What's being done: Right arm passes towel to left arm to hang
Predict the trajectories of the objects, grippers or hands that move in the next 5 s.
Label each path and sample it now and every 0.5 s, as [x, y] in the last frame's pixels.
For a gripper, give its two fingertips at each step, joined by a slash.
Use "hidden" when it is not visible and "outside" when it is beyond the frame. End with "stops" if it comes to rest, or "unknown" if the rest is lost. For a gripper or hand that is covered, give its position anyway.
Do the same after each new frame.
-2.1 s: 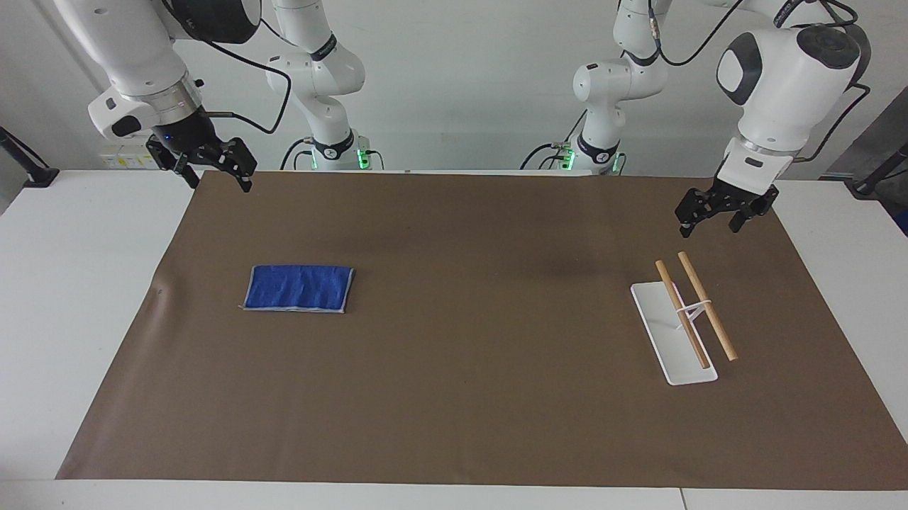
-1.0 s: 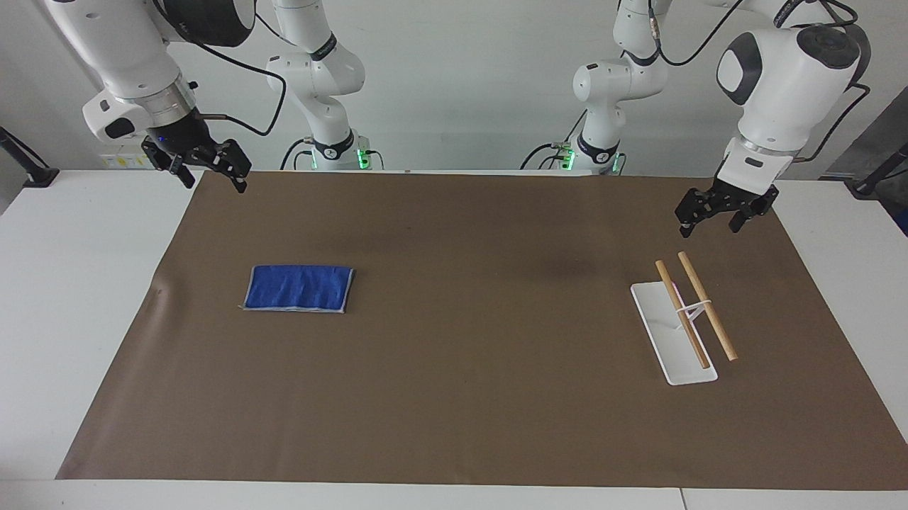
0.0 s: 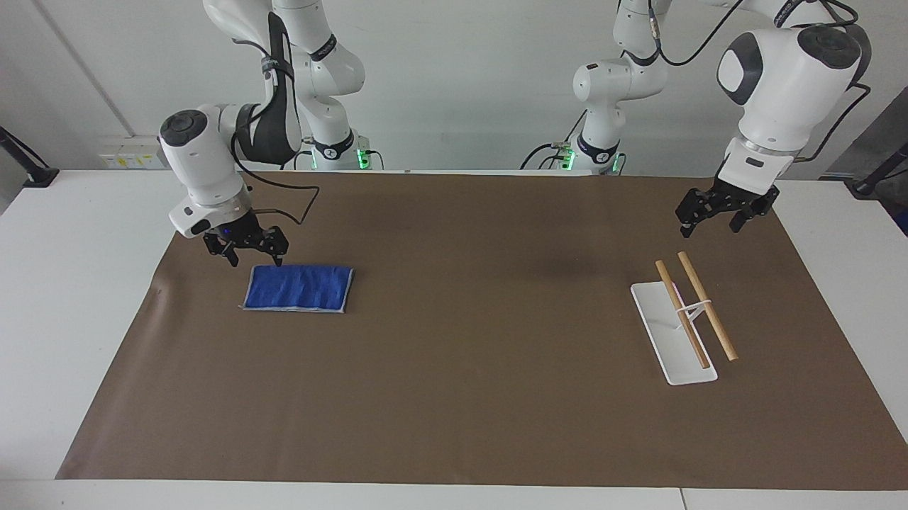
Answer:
blue towel: [298, 288] [298, 288] [298, 288] [298, 288] [302, 291] [303, 293] [312, 287] [360, 270] [397, 271] [475, 272] [489, 272]
robot's left gripper: [688, 234]/[733, 229] [688, 234]/[734, 229] [689, 234]/[735, 229] [688, 233]/[734, 228] [688, 234]/[734, 228] [685, 241]/[721, 235] [690, 264]/[698, 249] [635, 268]/[618, 244] [585, 260]/[565, 236] [536, 253]/[520, 233] [519, 264]/[506, 242]
robot's right gripper: [237, 264]/[278, 264] [258, 290]/[295, 289] [263, 288]/[299, 286] [265, 288]/[299, 286] [279, 290]/[285, 290] [281, 291]/[283, 291] [304, 274]/[306, 274] [353, 263]/[354, 263] [385, 266]/[386, 267] [459, 269]/[459, 270] [470, 269]/[470, 270]

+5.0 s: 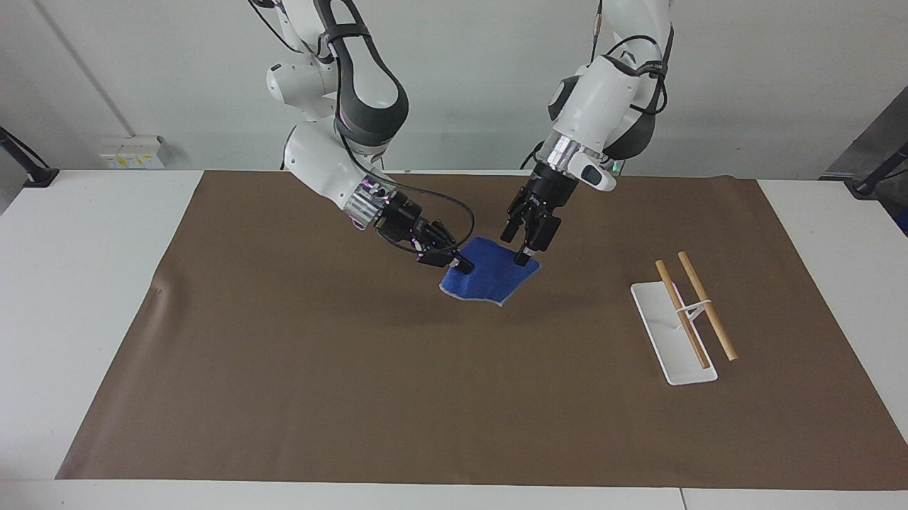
blue towel: [490, 272] [491, 272] [492, 273] [526, 286] [605, 323] [682, 335] [696, 334] [705, 333] stops
robot's left gripper: [519, 264]/[506, 243] [513, 272]/[508, 259] [510, 268]/[510, 267] [550, 287]/[550, 286] [619, 313]/[619, 313] [699, 327]/[699, 327] [709, 328]/[709, 327] [746, 326]/[745, 326] [762, 320]/[762, 319] [734, 303]/[734, 302] [743, 304]/[743, 304]
robot's right gripper: [470, 268]/[470, 270] [471, 268]/[471, 269] [471, 268]/[471, 269] [461, 267]/[465, 274] [373, 291]/[409, 294] [297, 286]/[340, 291] [236, 240]/[280, 248] [192, 198]/[238, 204] [196, 191]/[243, 196] stops

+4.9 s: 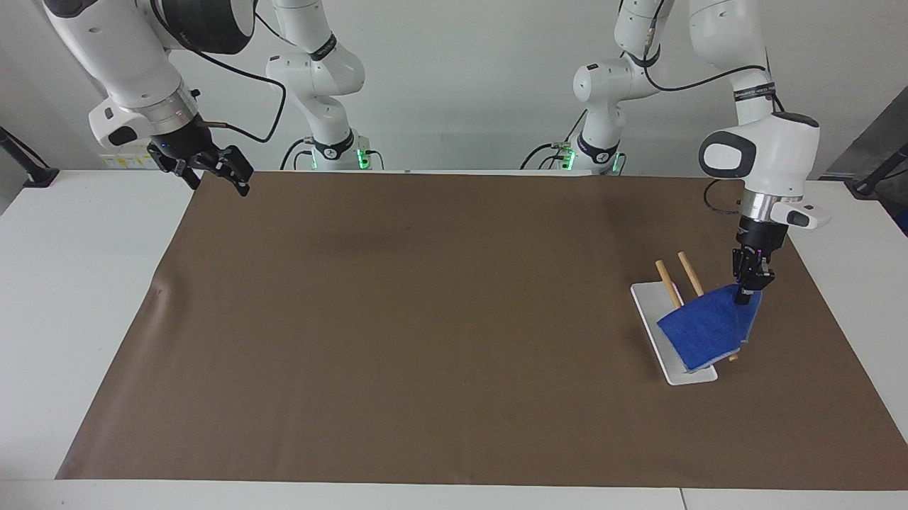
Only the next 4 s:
robot's left gripper: [744, 304]/[743, 303] [723, 307]/[723, 307] [726, 307]/[725, 306] [724, 307]/[724, 306] [725, 310]/[723, 302] [738, 299]/[746, 281] [753, 256]/[776, 238] [730, 195]/[769, 187] [739, 196]/[785, 188]

